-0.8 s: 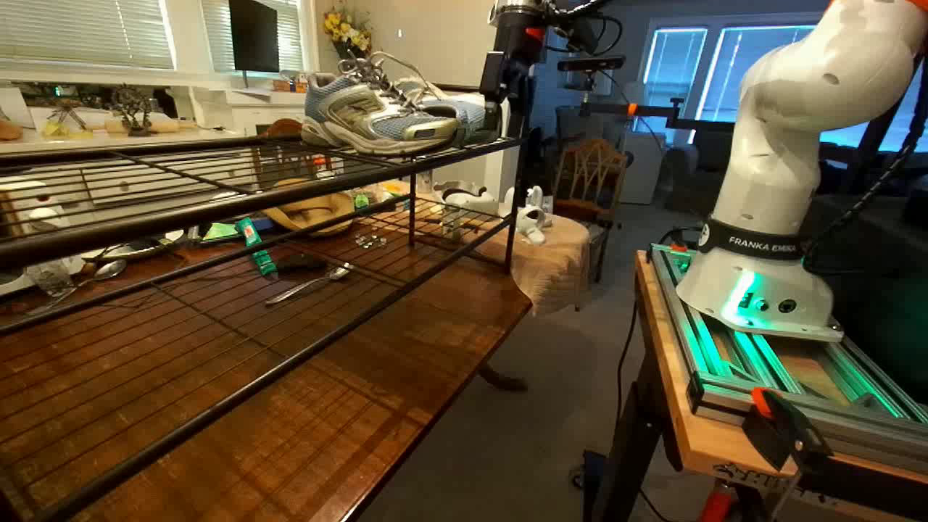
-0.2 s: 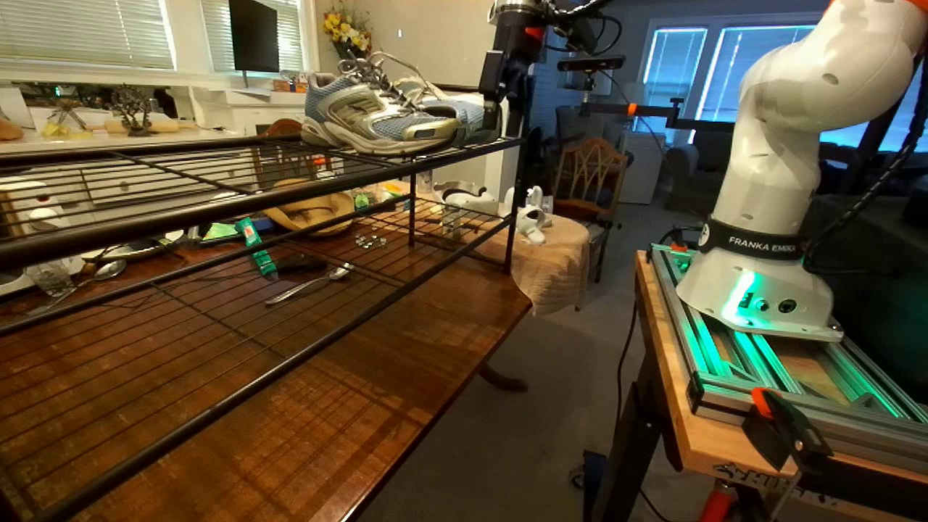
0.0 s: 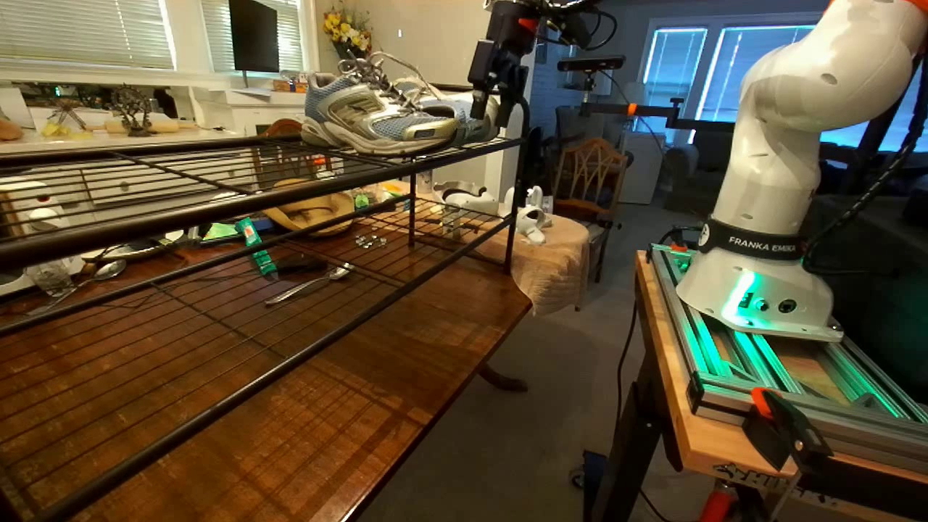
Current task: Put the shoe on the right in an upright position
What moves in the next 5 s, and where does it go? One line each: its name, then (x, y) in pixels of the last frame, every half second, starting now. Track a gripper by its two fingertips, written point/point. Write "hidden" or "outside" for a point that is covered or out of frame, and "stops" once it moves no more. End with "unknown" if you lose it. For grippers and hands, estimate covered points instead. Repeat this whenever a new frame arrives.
gripper: (500, 127)/(478, 121) (481, 102)/(457, 93) (486, 105)/(464, 99) (463, 92)/(444, 95) (447, 90)/(435, 105) (444, 89)/(439, 111) (447, 93)/(442, 110) (445, 96)/(443, 99) (444, 98)/(441, 99) (448, 102)/(439, 101) (455, 73)/(429, 66)

